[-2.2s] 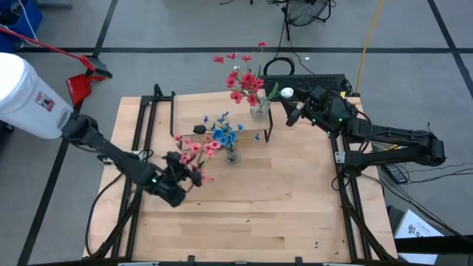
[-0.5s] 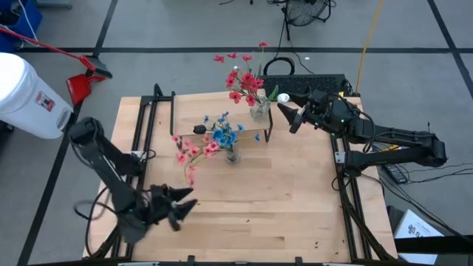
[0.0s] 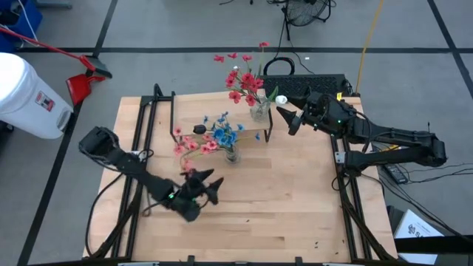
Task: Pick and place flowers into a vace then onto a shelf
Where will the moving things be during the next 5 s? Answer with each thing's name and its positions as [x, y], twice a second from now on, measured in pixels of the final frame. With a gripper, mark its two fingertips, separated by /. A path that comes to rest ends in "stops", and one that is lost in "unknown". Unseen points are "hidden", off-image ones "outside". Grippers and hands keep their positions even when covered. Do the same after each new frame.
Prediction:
pink flower sprig: [198, 150] [197, 147] [194, 138] [195, 130] [196, 120] [186, 116] [159, 106] [142, 90] [142, 79] [145, 74] [147, 76]
small clear glass vase: [232, 154] [232, 154] [232, 154] [232, 154] [233, 154] [229, 149] [215, 135] [196, 114] [191, 104] [192, 105] [194, 107]
blue flower sprig: [228, 135] [228, 135] [229, 136] [229, 135] [229, 136] [219, 127] [198, 112] [184, 91] [183, 82] [184, 83] [186, 84]
black tulip: [214, 139] [214, 138] [215, 136] [217, 133] [221, 128] [211, 125] [189, 111] [171, 93] [168, 84] [171, 82] [173, 84]
robot's left gripper: [214, 172]/[223, 180] [220, 155]/[231, 162] [226, 146]/[236, 153] [229, 142]/[239, 149] [235, 142]/[242, 148] [236, 139]/[241, 143] [218, 121]/[224, 126] [199, 103]/[206, 106] [193, 97]/[200, 99] [193, 98]/[206, 103] [194, 100]/[209, 106]

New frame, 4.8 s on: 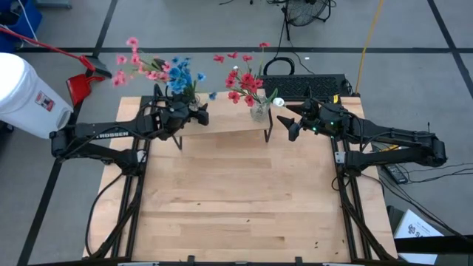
pink flower sprig: [146, 72] [147, 83] [147, 90] stops
small clear glass vase: [193, 105] [196, 110] [198, 113] stops
black tulip: [173, 81] [173, 88] [173, 92] stops
robot's left gripper: [192, 98]/[207, 104] [194, 103]/[208, 110] [193, 108]/[207, 116] [198, 135]/[210, 145] [186, 145]/[197, 154] [176, 154]/[186, 162] [171, 151]/[179, 159] [169, 163]/[179, 170] [170, 170]/[179, 178] stops
robot's right gripper: [278, 116]/[286, 106] [278, 116]/[286, 107] [278, 115]/[287, 105] [285, 130]/[293, 120] [291, 147]/[293, 136] [292, 155]/[292, 146] stops

